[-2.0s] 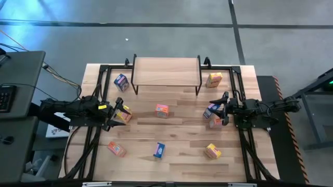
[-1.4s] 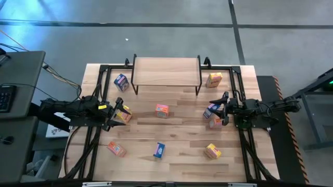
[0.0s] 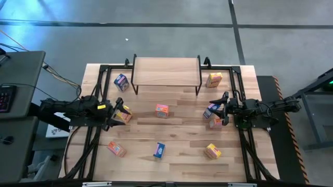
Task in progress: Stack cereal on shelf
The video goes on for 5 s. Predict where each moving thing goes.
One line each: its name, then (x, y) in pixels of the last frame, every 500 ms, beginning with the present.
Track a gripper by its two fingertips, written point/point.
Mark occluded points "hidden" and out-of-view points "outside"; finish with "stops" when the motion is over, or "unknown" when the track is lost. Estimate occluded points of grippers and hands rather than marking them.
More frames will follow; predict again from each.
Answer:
robot's left gripper: (130, 115)/(125, 125) (130, 115)/(125, 123) (130, 111)/(125, 119) (130, 109)/(125, 116) (126, 102)/(122, 110) (127, 101)/(127, 107) (130, 103)/(130, 109) (130, 108)/(133, 114) (124, 115)/(129, 120) (114, 109)/(121, 114) (117, 110)/(124, 116)

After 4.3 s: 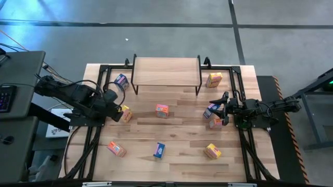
yellow cereal box: (124, 114) (124, 114) (124, 114) (124, 114) (124, 114) (124, 114) (124, 115) (126, 114) (132, 106) (140, 85) (140, 54)
robot's left gripper: (114, 108)/(121, 113) (115, 109)/(123, 115) (118, 109)/(126, 115) (120, 108)/(127, 114) (121, 108)/(128, 114) (122, 109)/(127, 113) (123, 110)/(126, 113) (123, 112)/(126, 115) (131, 103)/(133, 107) (134, 75)/(136, 79) (133, 47)/(135, 51)

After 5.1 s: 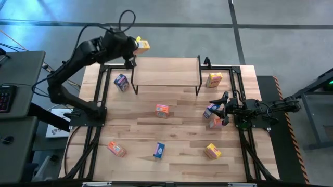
yellow cereal box: (140, 47) (144, 48) (146, 51) (144, 57) stops
robot's left gripper: (133, 43)/(135, 48) (140, 40)/(141, 45) (144, 48)/(144, 52) (142, 54)/(142, 58) stops

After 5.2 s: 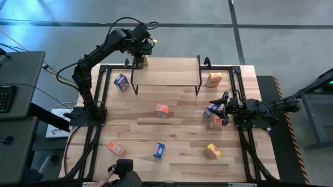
robot's left gripper: (143, 53)/(143, 60) (142, 48)/(143, 56) (140, 46)/(141, 54) (140, 44)/(142, 53) (143, 52)/(145, 61) (148, 63)/(150, 72) (150, 72)/(152, 81) (150, 73)/(152, 82) stops
robot's right gripper: (209, 109)/(209, 102) (209, 109)/(209, 102) (209, 109)/(209, 102) (209, 109)/(209, 102) (209, 109)/(209, 102) (209, 109)/(209, 102) (209, 109)/(209, 102) (211, 109)/(211, 101) (213, 107)/(213, 98) (213, 112)/(213, 102) (215, 113)/(213, 104)

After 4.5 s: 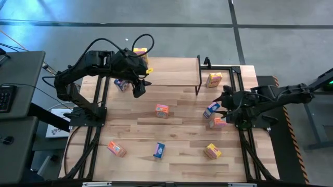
blue cereal box: (211, 110) (211, 110) (211, 110) (211, 110) (211, 110) (211, 110) (211, 110) (211, 110) (211, 110) (207, 104) (198, 92)
robot's right gripper: (213, 112)/(213, 102) (215, 113)/(213, 104) (214, 114)/(211, 106) (213, 112)/(210, 103) (214, 113)/(211, 105) (213, 111)/(210, 103) (214, 113)/(211, 104) (213, 113)/(210, 105) (213, 112)/(211, 105) (211, 110)/(209, 104) (203, 105)/(201, 98)

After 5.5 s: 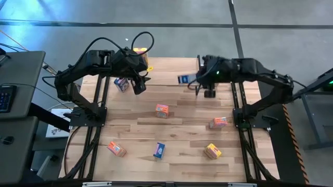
blue cereal box: (188, 79) (188, 57) (190, 44) (191, 52) (192, 58) stops
robot's left gripper: (147, 69)/(150, 78) (146, 66)/(149, 75) (141, 55)/(145, 63) stops
robot's right gripper: (196, 80)/(197, 73) (197, 55)/(200, 48) (195, 48)/(197, 41) (196, 57)/(197, 51) (197, 62)/(199, 56) (197, 65)/(198, 59) stops

